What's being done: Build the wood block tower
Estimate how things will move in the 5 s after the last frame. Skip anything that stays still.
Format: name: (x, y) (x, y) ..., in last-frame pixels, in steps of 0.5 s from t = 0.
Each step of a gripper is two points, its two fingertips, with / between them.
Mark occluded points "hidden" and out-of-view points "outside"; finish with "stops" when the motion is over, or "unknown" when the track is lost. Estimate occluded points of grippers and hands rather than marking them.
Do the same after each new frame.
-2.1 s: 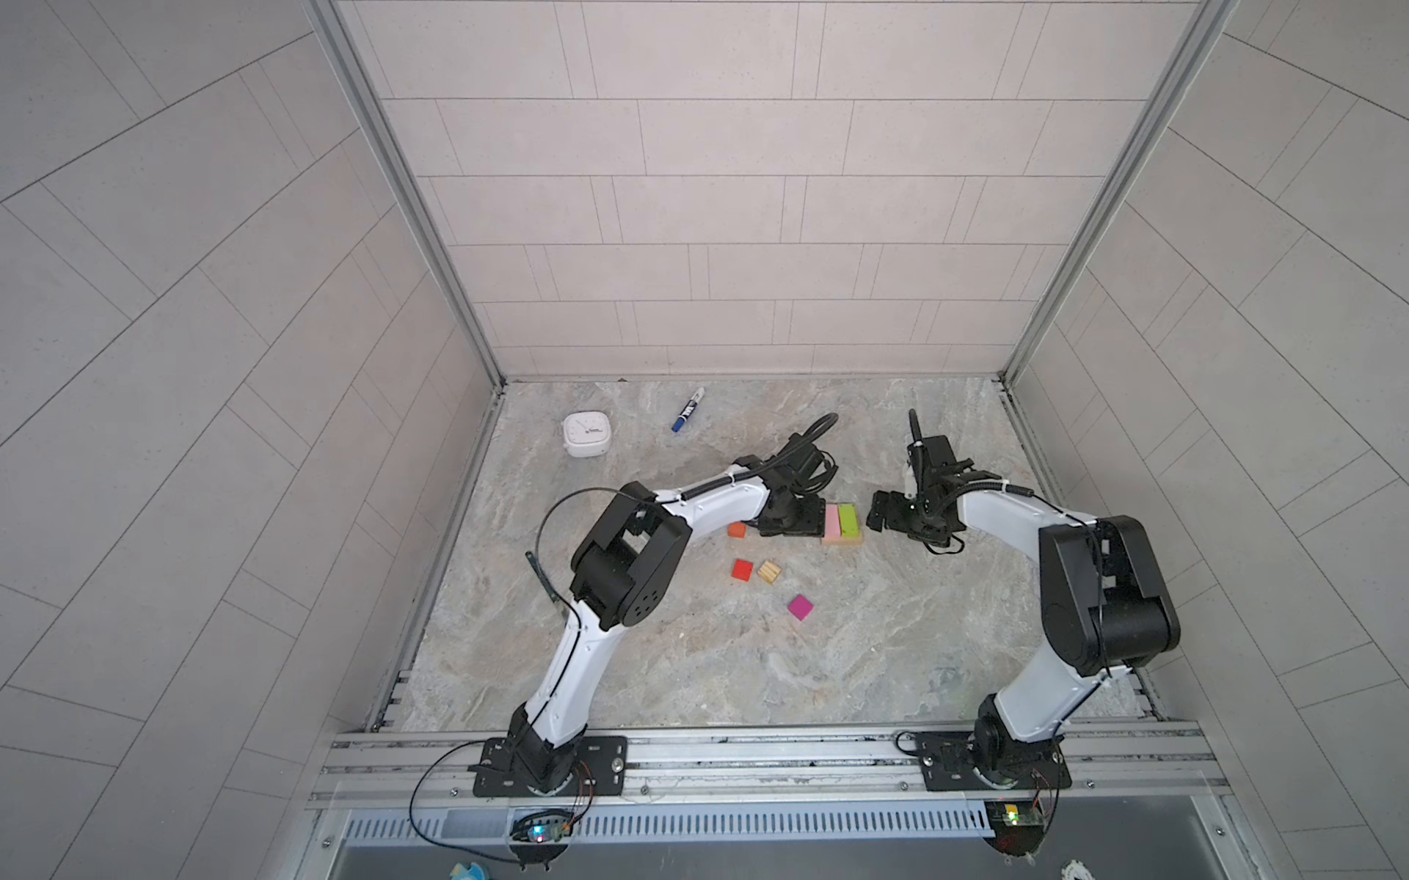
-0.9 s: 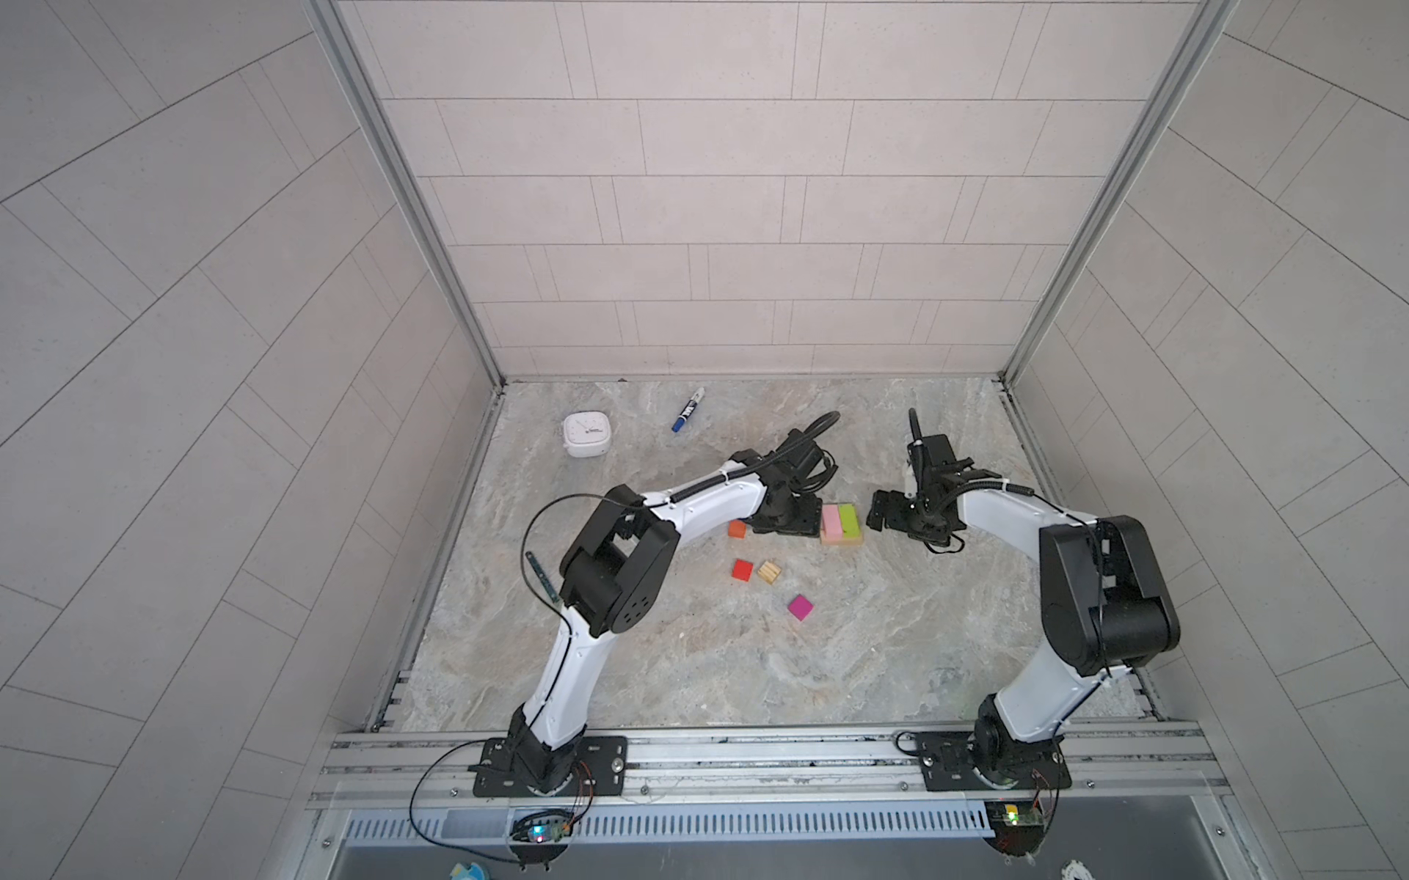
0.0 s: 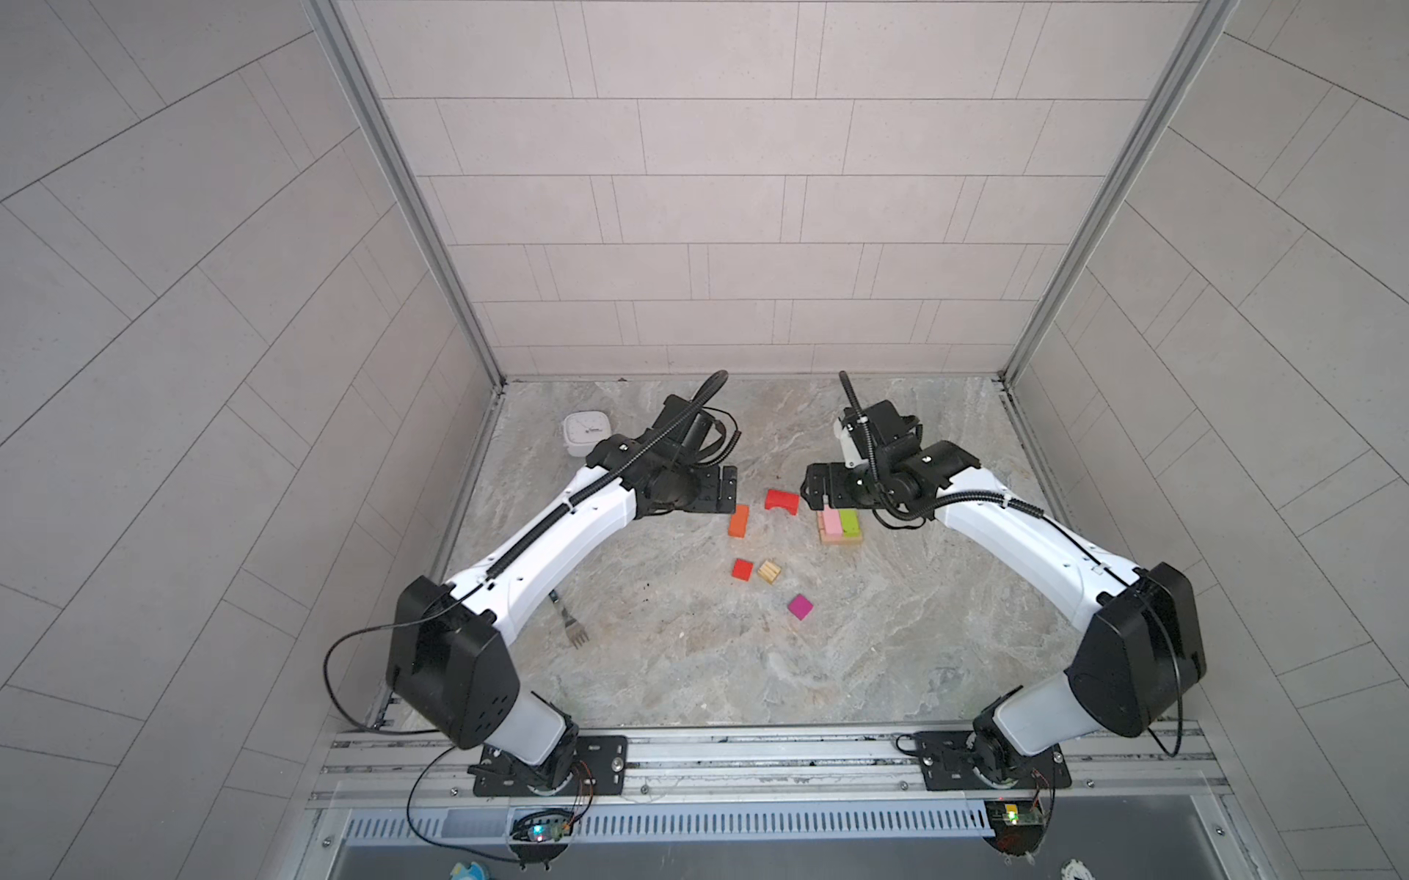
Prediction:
left gripper: (735, 471)/(733, 510) (683, 486)/(685, 524) (691, 480)/(701, 517) stops
right gripper: (806, 506)/(810, 471) (771, 504)/(788, 495) (758, 502)/(792, 503) (756, 502)/(794, 505) (759, 502)/(796, 504) (763, 495)/(798, 497) (767, 488)/(801, 490) (797, 498)/(830, 498) (824, 511)/(856, 510) stops

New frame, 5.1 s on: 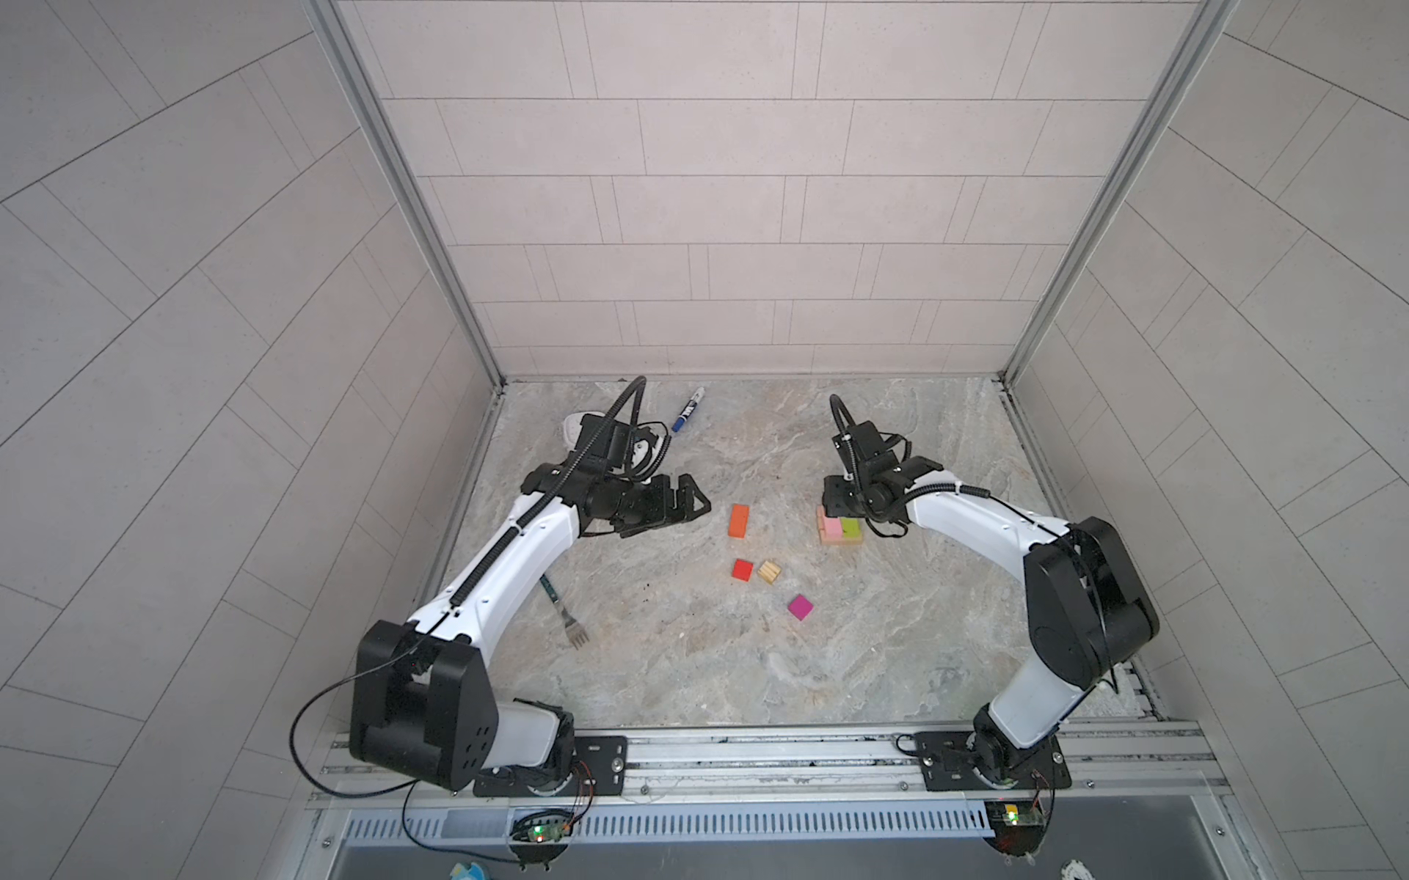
right gripper: (826, 513)/(859, 513) (826, 518)/(859, 517) (825, 519)/(859, 517) (823, 519)/(859, 517) (819, 519)/(863, 517) (815, 508)/(856, 506) (776, 506)/(803, 500) (742, 517)/(762, 523) (722, 524)/(746, 537) stops

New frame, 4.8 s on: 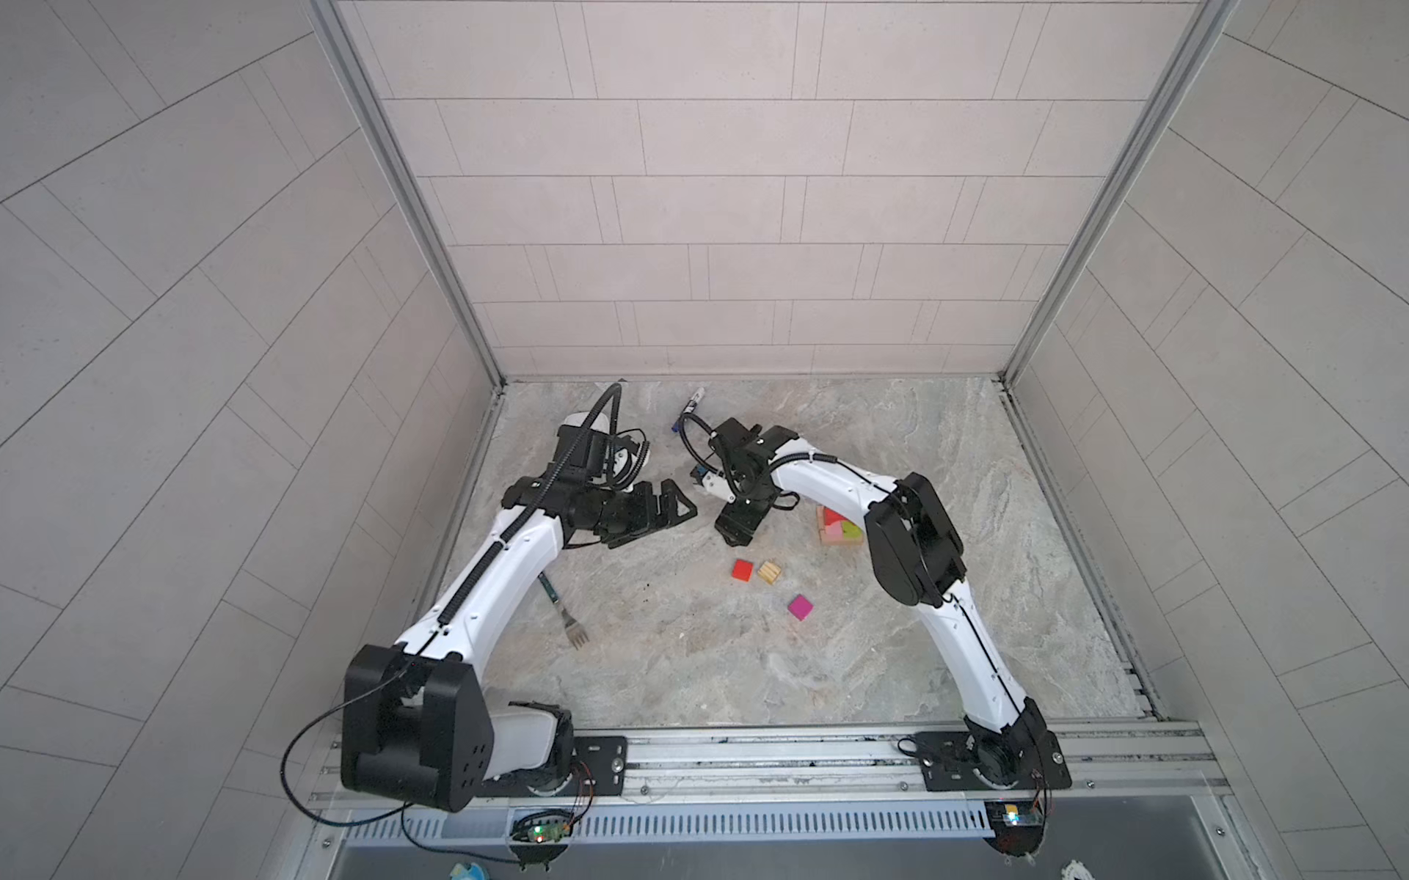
right gripper: (722, 530)/(746, 541) (722, 526)/(746, 539) (727, 527)/(749, 540) (731, 530)/(751, 543) (731, 530)/(753, 543) (731, 530)/(753, 543) (733, 528)/(755, 539) (741, 519)/(761, 533) (766, 497)/(784, 506) (807, 510)/(831, 511) (828, 514)/(854, 513)

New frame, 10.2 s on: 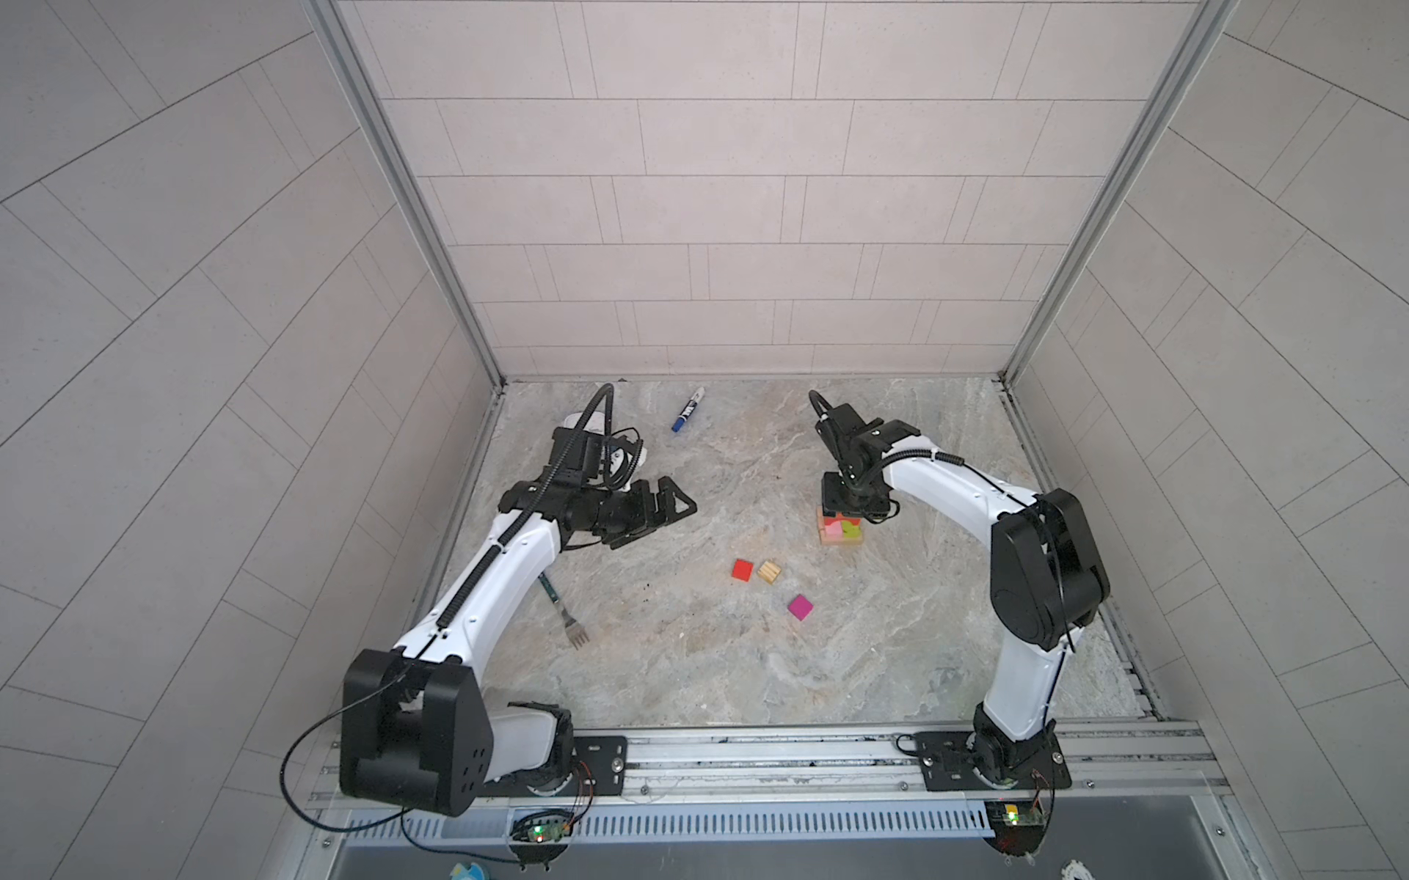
right gripper: (826, 513)/(856, 513) (823, 513)/(859, 513) (821, 513)/(861, 513) (821, 510)/(861, 513) (821, 510)/(861, 513) (819, 511)/(867, 514) (826, 525)/(867, 521) (823, 585)/(856, 573) (801, 609)/(826, 612) (790, 609)/(814, 624) (785, 608)/(810, 624)

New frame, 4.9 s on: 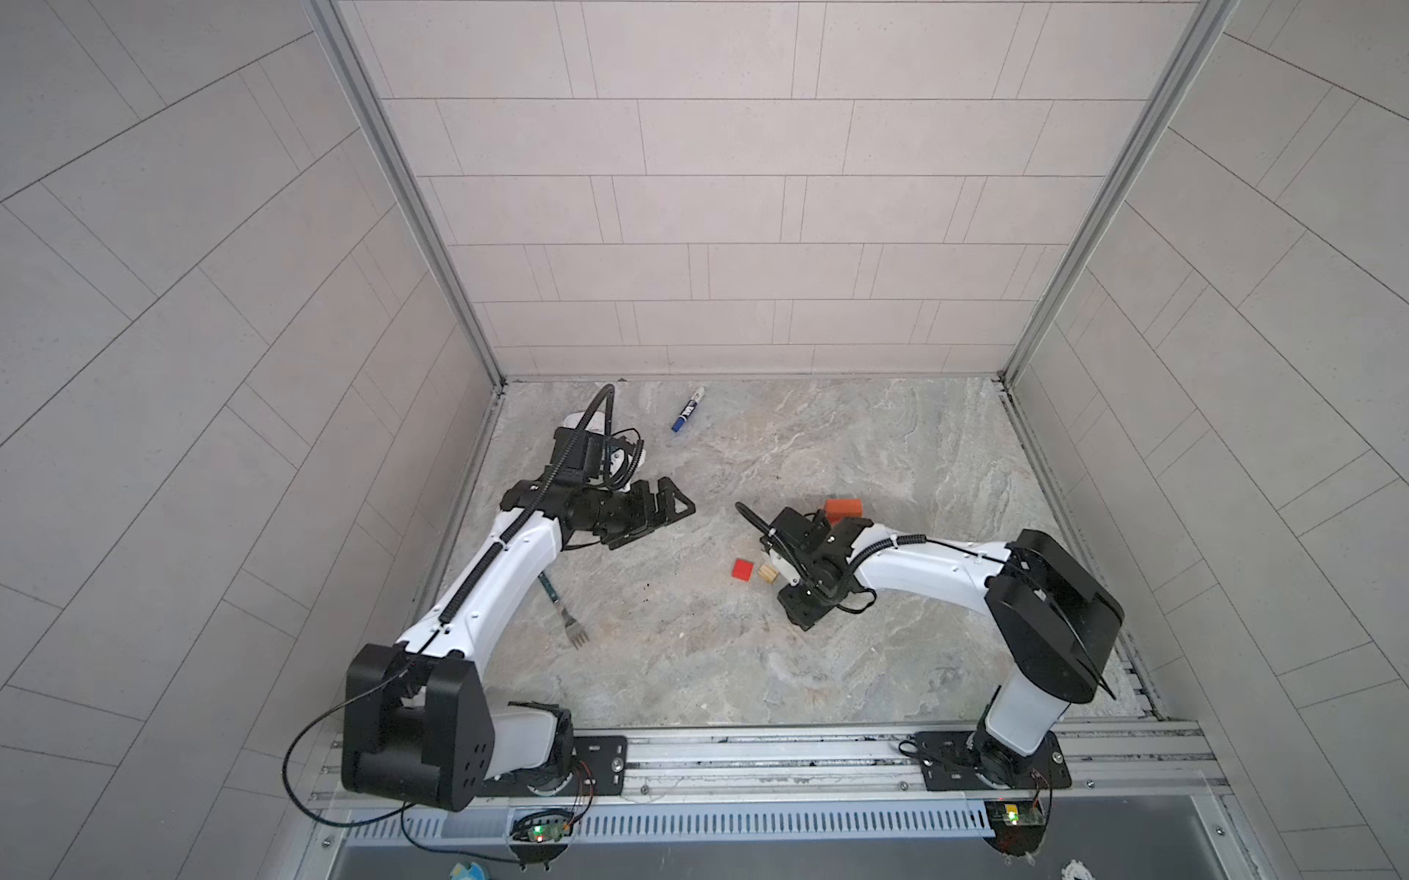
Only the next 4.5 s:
right gripper: (786, 609)/(810, 625) (784, 605)/(808, 621) (784, 605)/(808, 620) (786, 605)/(808, 620) (784, 600)/(806, 615) (786, 598)/(806, 614) (796, 578)/(816, 589) (822, 539)/(841, 546) (830, 508)/(849, 511) (830, 504)/(850, 506)

